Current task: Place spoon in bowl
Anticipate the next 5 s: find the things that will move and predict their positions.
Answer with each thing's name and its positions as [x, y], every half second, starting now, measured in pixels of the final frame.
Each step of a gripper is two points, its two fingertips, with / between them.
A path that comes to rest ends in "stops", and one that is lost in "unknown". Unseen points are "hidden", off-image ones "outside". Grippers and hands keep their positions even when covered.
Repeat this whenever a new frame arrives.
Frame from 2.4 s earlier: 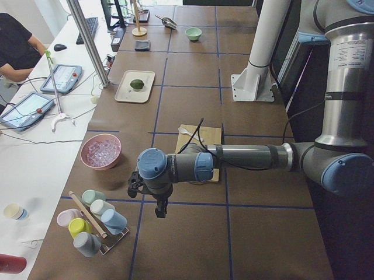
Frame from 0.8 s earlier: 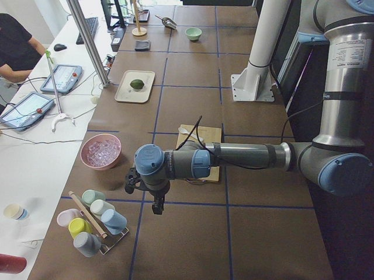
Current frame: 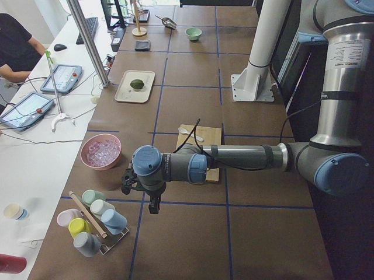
green bowl: [193, 34] [193, 34] [193, 34] [194, 34] [194, 34] [194, 34] [190, 40] [183, 48] [180, 57] [185, 72] [187, 79]
left gripper: [154, 213]/[155, 209] [154, 213]/[155, 209] [154, 212]/[155, 208] [153, 212]/[155, 207] [153, 211]/[154, 207] [152, 211]/[153, 207] [152, 211]/[153, 206] [152, 211]/[153, 206] [152, 211]/[153, 207] [152, 211]/[154, 207] [153, 204]/[154, 200]
right gripper: outside outside [192, 30]/[192, 28] [193, 30]/[193, 28] [193, 31]/[193, 29] [194, 31]/[194, 29] [190, 37]/[191, 35] [186, 44]/[186, 43] [183, 54]/[183, 52] [187, 68]/[188, 67] [187, 71]/[189, 68]

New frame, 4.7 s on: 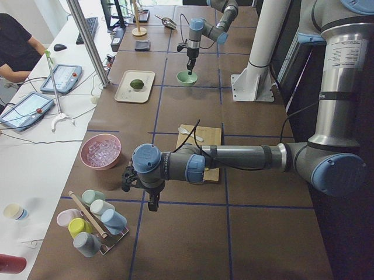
left gripper: [153, 211]/[154, 207] [153, 199]/[154, 195] [153, 187]/[154, 183] [159, 165]/[160, 162] [175, 144]/[175, 141] [184, 137]/[185, 134] [187, 139]/[188, 136] [190, 140]/[191, 137] stops
right gripper: [189, 75]/[191, 73] [186, 68]/[188, 65] [182, 62]/[186, 57] [176, 52]/[181, 47] [173, 42]/[177, 37] [172, 36]/[175, 31] [172, 34]/[175, 29] [172, 32]/[175, 28] stops

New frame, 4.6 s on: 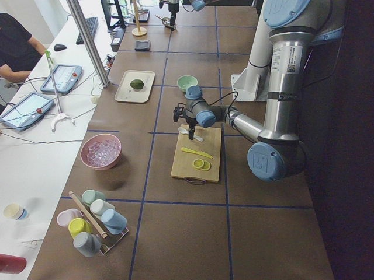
white spoon: [190, 134] [190, 133] [191, 132] [191, 126] [192, 103] [193, 85] [194, 78] [194, 77] [193, 80] [192, 82] [192, 83]
left gripper: [191, 140]/[192, 138] [191, 137]/[192, 135] [191, 135]/[192, 133] [192, 128]/[192, 126] [192, 106]/[193, 104] [193, 88]/[194, 86] [195, 80]/[195, 79] [194, 79]/[195, 78] [192, 82]/[193, 80] [190, 85]/[191, 83] [182, 103]/[183, 101]
right gripper: [172, 30]/[174, 27] [172, 31]/[174, 27] [172, 31]/[174, 27] [172, 31]/[174, 27] [173, 29]/[174, 25] [173, 27]/[174, 24] [173, 24]/[174, 21] [173, 22]/[174, 19] [173, 22]/[174, 19] [173, 21]/[175, 18] outside

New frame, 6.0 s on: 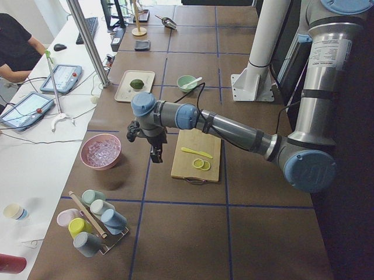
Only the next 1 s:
left gripper: [156, 163]/[158, 160] [160, 183]/[162, 179] [164, 202]/[166, 198]

